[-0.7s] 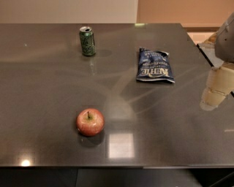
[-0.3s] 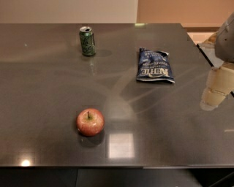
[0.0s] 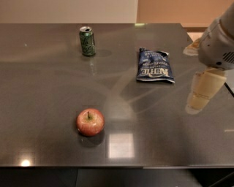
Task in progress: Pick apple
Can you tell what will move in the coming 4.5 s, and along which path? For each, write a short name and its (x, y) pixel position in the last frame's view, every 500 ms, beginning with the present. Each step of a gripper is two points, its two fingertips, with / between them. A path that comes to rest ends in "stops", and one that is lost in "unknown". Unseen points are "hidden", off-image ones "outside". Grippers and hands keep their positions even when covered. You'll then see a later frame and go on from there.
red apple: (90, 122) (90, 122) (90, 122) (90, 122) (90, 122) (90, 122) (89, 121) (89, 119) (88, 111) (88, 103)
robot gripper: (191, 111)/(185, 52) (159, 123)/(146, 66) (137, 130)/(123, 73) (122, 135)/(107, 78) (111, 141)/(96, 85) (104, 145)/(89, 93) (99, 140)/(86, 100) (94, 135)/(84, 106) (92, 125)/(83, 100) (91, 117)/(82, 92)

